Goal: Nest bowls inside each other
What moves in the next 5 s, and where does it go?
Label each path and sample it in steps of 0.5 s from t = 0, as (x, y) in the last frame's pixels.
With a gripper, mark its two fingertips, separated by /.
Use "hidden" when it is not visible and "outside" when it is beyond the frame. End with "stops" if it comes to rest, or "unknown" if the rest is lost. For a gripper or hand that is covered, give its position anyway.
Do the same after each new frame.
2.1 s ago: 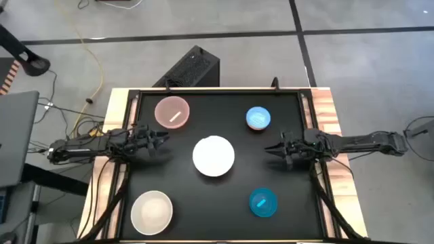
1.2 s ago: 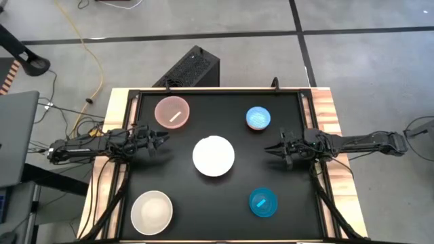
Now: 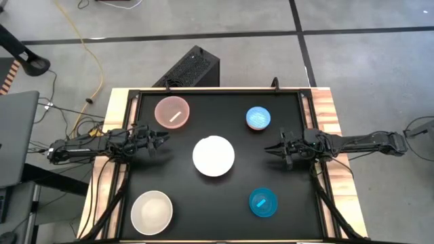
translucent pink bowl: (172, 113) (172, 113) (172, 113) (172, 113) (172, 113) (172, 113) (173, 112) (176, 109) (185, 113) (198, 131) (212, 150)
left gripper: (170, 138)/(168, 133) (169, 136)/(167, 131) (167, 134)/(166, 130) (166, 119)/(163, 116) (162, 117)/(160, 110) (157, 122)/(157, 111) (157, 124)/(158, 113) stops
right gripper: (264, 151)/(264, 148) (264, 151)/(264, 148) (264, 151)/(264, 148) (256, 125)/(255, 122) (225, 115)/(222, 108) (197, 116)/(192, 107) (188, 117)/(182, 111) (189, 114)/(186, 111) (198, 112)/(195, 109) (212, 130)/(210, 127) (227, 147)/(224, 145)

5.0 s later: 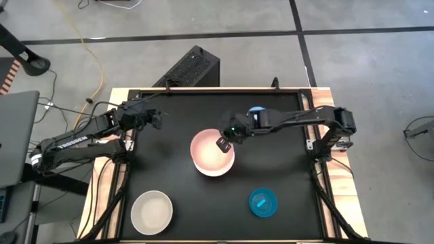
left gripper: (158, 123)/(161, 113) (158, 123)/(161, 113) (158, 123)/(161, 113) (158, 123)/(161, 113) (158, 123)/(161, 113) (158, 123)/(161, 113) (158, 123)/(161, 114) (158, 123)/(161, 114) (158, 124)/(162, 114) (158, 125)/(162, 114) (152, 146)/(158, 139)
right gripper: (227, 147)/(224, 145) (226, 150)/(224, 148) (225, 154)/(222, 152) (226, 154)/(222, 152) (228, 154)/(222, 150) (231, 156)/(223, 150) (233, 160)/(225, 154) (234, 164)/(227, 159) stops

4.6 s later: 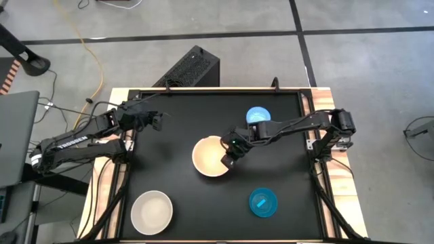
beige bowl: (152, 213) (152, 213) (152, 213) (152, 213) (152, 212) (161, 198) (187, 165) (207, 147) (210, 150) (213, 153) (212, 154)
left gripper: (158, 125)/(162, 115) (150, 151)/(156, 145) (142, 178)/(151, 175) (135, 200)/(146, 200) (136, 201)/(144, 204) (146, 188)/(149, 189) (170, 158)/(172, 160) (191, 141)/(194, 142) (197, 142)/(200, 144) stops
right gripper: (233, 165)/(224, 159) (232, 164)/(224, 157) (232, 162)/(224, 154) (232, 160)/(223, 152) (234, 160)/(225, 152) (237, 159)/(227, 150) (248, 152)/(237, 142) (261, 146)/(252, 135) (267, 147)/(258, 137) stops

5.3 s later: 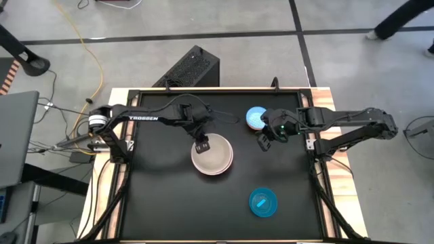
left gripper: (198, 144)/(201, 146) (195, 140)/(200, 142) (196, 139)/(204, 138) (197, 139)/(206, 136) (195, 138)/(205, 135) (194, 137)/(204, 133) (193, 137)/(203, 133) (183, 132)/(198, 123) (172, 148)/(183, 137) stops
right gripper: (267, 148)/(258, 136) (267, 147)/(257, 136) (254, 152)/(244, 139) (244, 157)/(233, 141) (241, 160)/(230, 141) (237, 163)/(227, 142) (236, 164)/(226, 141) (251, 160)/(241, 139) (260, 146)/(251, 134) (267, 118)/(256, 112) (266, 118)/(258, 113)

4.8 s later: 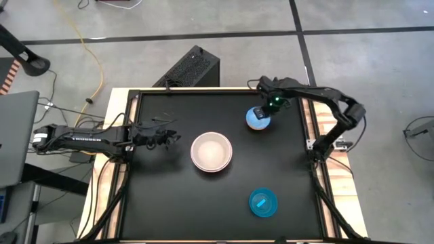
small light blue bowl: (258, 118) (258, 118) (242, 125) (226, 131) (206, 145) (206, 151) stops
right gripper: (268, 117)/(257, 112) (263, 119)/(258, 115) (250, 124)/(247, 121) (237, 130)/(235, 127) (218, 144)/(215, 141) (214, 149)/(211, 146) (215, 148)/(212, 145) (214, 148)/(211, 145) (213, 148)/(209, 144) (215, 148)/(207, 143) (218, 149)/(209, 142)

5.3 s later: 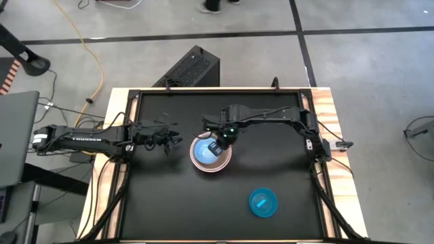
translucent teal bowl: (263, 203) (263, 203) (263, 203) (263, 203) (256, 196) (232, 171) (207, 145) (208, 147) (211, 147) stops
right gripper: (222, 150)/(212, 142) (243, 172)/(234, 167) (265, 193)/(256, 191) (267, 196)/(261, 197) (260, 188)/(257, 188) (241, 164)/(238, 163) (218, 143)/(215, 140) (217, 145)/(214, 142) (219, 146)/(214, 142) stops

